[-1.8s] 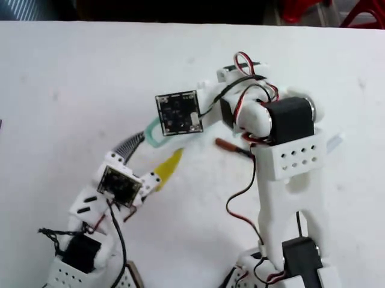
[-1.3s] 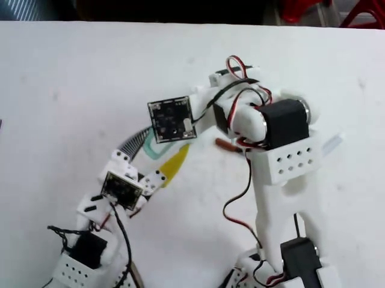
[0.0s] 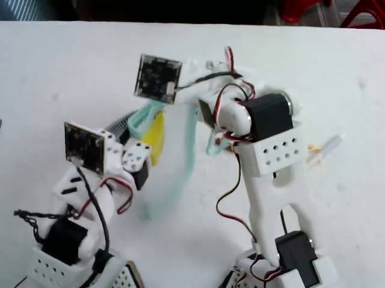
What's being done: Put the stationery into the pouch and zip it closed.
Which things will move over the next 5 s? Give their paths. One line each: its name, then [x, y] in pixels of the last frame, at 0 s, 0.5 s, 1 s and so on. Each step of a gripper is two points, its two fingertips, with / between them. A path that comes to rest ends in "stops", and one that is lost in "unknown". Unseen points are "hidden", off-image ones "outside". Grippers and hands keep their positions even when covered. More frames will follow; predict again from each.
teal mesh zipper pouch: [168, 146] [167, 130] [168, 127] [168, 127] [165, 125] [156, 116] [156, 116] [156, 115] [156, 114] [157, 115] [159, 120]
red-capped pen: [250, 158] [250, 158] [250, 158] [250, 158] [250, 158] [250, 158] [250, 158] [250, 158] [250, 158] [250, 158] [254, 142]
left gripper: [142, 109]/[162, 111] [152, 94]/[166, 96] [154, 101]/[186, 116] [156, 102]/[179, 118] [159, 110]/[169, 115] [148, 101]/[158, 105] [148, 101]/[158, 104] [148, 101]/[159, 104] [149, 101]/[159, 103] [149, 101]/[165, 106] [147, 104]/[174, 112]
right gripper: [184, 95]/[186, 89] [184, 78]/[188, 73] [183, 77]/[186, 73] [183, 79]/[189, 73] [196, 93]/[232, 57] [179, 111]/[214, 67] [196, 125]/[224, 92] [213, 139]/[234, 117] [230, 154]/[244, 142] [231, 153]/[238, 146] [234, 127]/[240, 122]

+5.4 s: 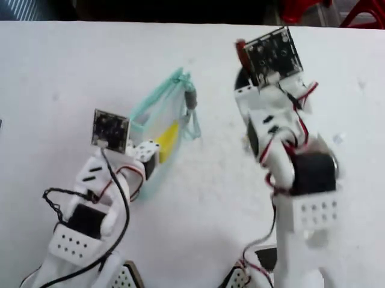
teal mesh zipper pouch: [159, 128] [158, 131] [158, 131] [158, 131] [158, 131] [158, 131] [161, 128] [164, 125] [166, 123] stops
red-capped pen: [259, 93] [167, 78] [166, 87] [165, 96] hidden hidden hidden hidden hidden hidden hidden
left gripper: [137, 113]/[178, 122] [134, 123]/[176, 130] [134, 123]/[176, 130] [134, 123]/[176, 130] [134, 123]/[176, 130] [134, 123]/[176, 130] [138, 125]/[176, 132] [143, 127]/[176, 134] [147, 128]/[176, 135] [146, 129]/[174, 135] [145, 129]/[172, 134]
right gripper: [242, 67]/[252, 64] [142, 47]/[155, 38] [145, 59]/[161, 51] [149, 70]/[168, 64] [153, 80]/[170, 75] [157, 87]/[169, 83] [162, 88]/[173, 83] [167, 87]/[178, 82] [181, 89]/[193, 85] [234, 107]/[247, 108] [287, 124]/[301, 131]

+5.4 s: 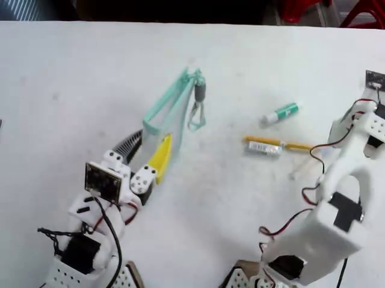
pale lavender pen: [317, 157] [316, 155] [314, 153] [315, 138] [316, 118] [292, 114] [267, 108] [221, 93] [176, 79] [157, 81] [170, 96]
right gripper: [330, 138]/[343, 149] [328, 138]/[338, 146] [326, 137]/[332, 144] [327, 121]/[333, 127] [326, 96]/[334, 101] [293, 82]/[308, 84] [260, 79]/[276, 77] [210, 69]/[225, 64] [159, 60]/[173, 52] [138, 63]/[156, 51] [162, 78]/[193, 58]

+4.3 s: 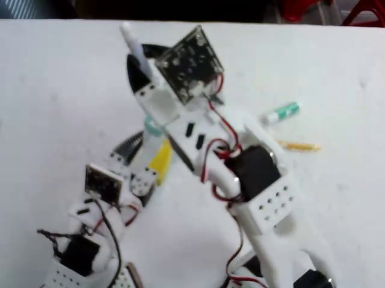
pale lavender pen: [149, 71] [170, 96] hidden hidden hidden hidden hidden hidden hidden hidden hidden
right gripper: [129, 54]/[143, 44] [152, 76]/[177, 61] [177, 83]/[217, 55] [256, 113]/[284, 109] [262, 130]/[282, 130] [264, 133]/[282, 134] [276, 135]/[292, 142] [289, 138]/[302, 149] [296, 139]/[308, 153] [296, 136]/[307, 151] [299, 138]/[305, 148]

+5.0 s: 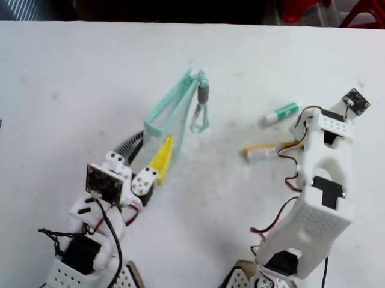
teal mesh zipper pouch: [168, 120] [168, 120] [168, 120] [168, 120] [175, 123] [189, 137] [189, 137] [188, 137] [186, 135] [181, 131] [171, 125]
yellow mechanical pencil: [279, 146] [279, 150] [284, 153] [297, 130] [290, 85] [256, 54] [244, 64] [233, 74] [215, 91] [193, 114] hidden
white eraser with barcode: [262, 154] [263, 162] [266, 164] [266, 164] [266, 164] [266, 164] [266, 164] [266, 164] hidden hidden hidden
left gripper: [145, 130]/[172, 134] [145, 130]/[172, 134] [145, 130]/[172, 134] [145, 130]/[172, 134] [151, 131]/[177, 139] [171, 139]/[193, 152] [171, 139]/[193, 152] [171, 139]/[193, 152] [167, 138]/[190, 150] [160, 136]/[186, 146] [147, 131]/[175, 138]
right gripper: [299, 138]/[305, 148] [298, 138]/[303, 145] [307, 143]/[311, 150] [321, 121]/[325, 127] [318, 63]/[327, 68] [271, 26]/[288, 26] [256, 35]/[273, 34] [242, 44]/[257, 41] [223, 60]/[247, 53] [201, 80]/[240, 67] [205, 82]/[246, 70]

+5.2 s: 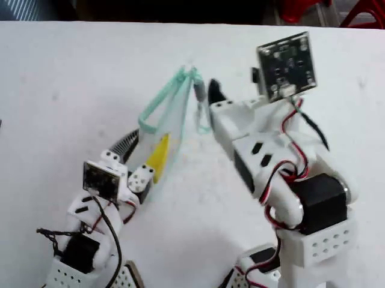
green and white glue stick: [282, 113] [282, 113] [282, 113] hidden hidden hidden hidden hidden [276, 77] [256, 75] [247, 84]
right gripper: [213, 79]/[253, 68] [278, 90]/[307, 91] [274, 119]/[291, 100] [275, 121]/[287, 104] [277, 122]/[285, 106] [278, 122]/[283, 108] [278, 120]/[282, 108] [291, 88]/[301, 86] [274, 73]/[287, 71] [244, 71]/[260, 66] [232, 82]/[249, 75]

